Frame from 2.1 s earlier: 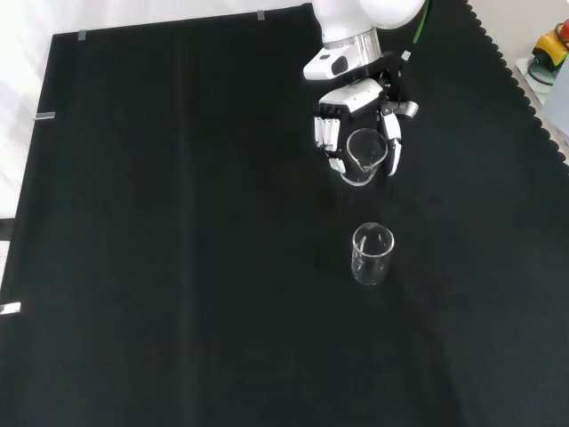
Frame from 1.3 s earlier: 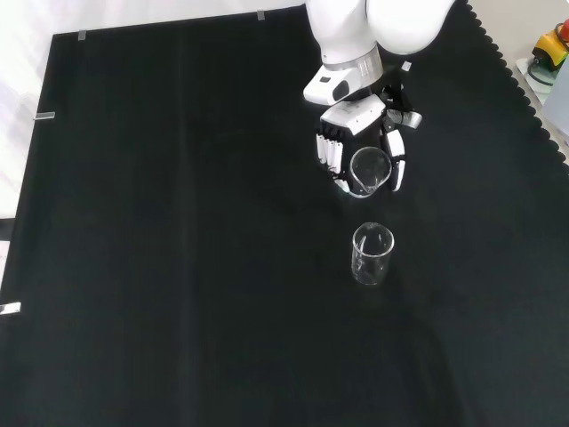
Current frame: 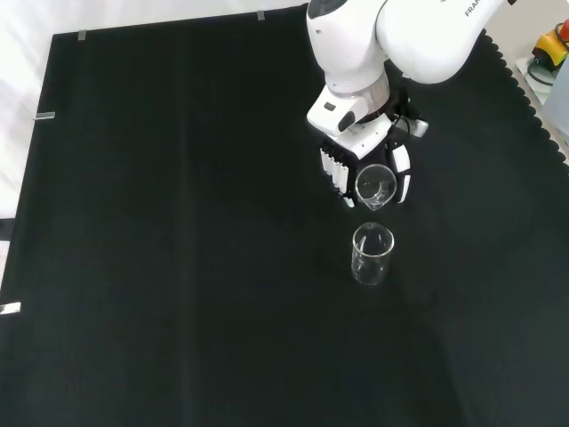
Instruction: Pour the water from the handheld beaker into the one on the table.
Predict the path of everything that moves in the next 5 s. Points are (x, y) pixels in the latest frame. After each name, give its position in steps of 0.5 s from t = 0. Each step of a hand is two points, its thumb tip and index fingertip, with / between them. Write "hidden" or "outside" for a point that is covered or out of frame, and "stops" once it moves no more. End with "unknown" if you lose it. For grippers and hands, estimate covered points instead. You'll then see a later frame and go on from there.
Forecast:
clear glass beaker: (375, 184) (378, 181) (379, 192) (380, 195) (380, 195) (380, 196) stops
white and black robot hand: (399, 202)/(353, 206) (402, 197)/(356, 201) (403, 208)/(356, 213) (404, 211)/(357, 216) (404, 210)/(357, 216) (405, 210)/(358, 217) stops

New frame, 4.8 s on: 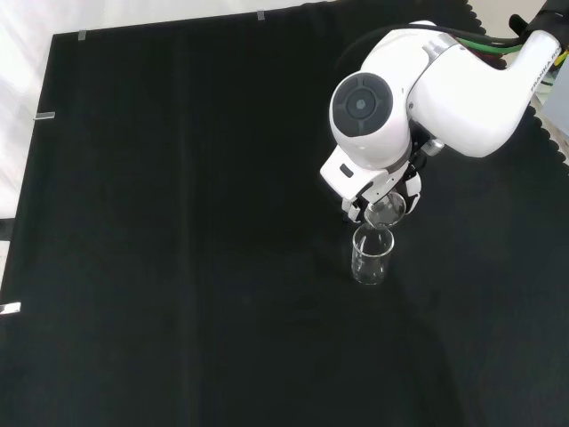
white and black robot hand: (407, 213)/(360, 222) (405, 211)/(357, 220) (406, 209)/(359, 218) (407, 208)/(360, 217) (408, 206)/(361, 216) (408, 203)/(360, 213) (407, 201)/(360, 212) (404, 201)/(357, 211) stops

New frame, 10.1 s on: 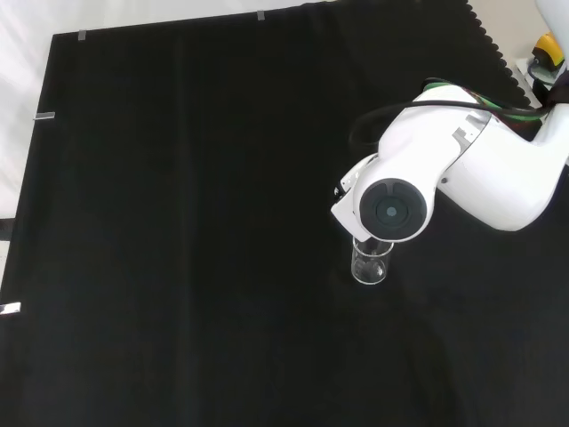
clear glass beaker: (387, 200) (386, 201) (386, 202) (386, 201) (386, 201) (387, 201) (384, 200) (387, 201) (387, 199) (386, 198) (386, 187)
white and black robot hand: (410, 207)/(362, 219) (409, 208)/(361, 219) (409, 208)/(361, 220) (409, 208)/(361, 219) (409, 207)/(361, 219) (410, 207)/(362, 219) (407, 206)/(359, 218) (410, 207)/(362, 219) (410, 205)/(362, 217) (409, 205)/(361, 216) (411, 196)/(362, 206)

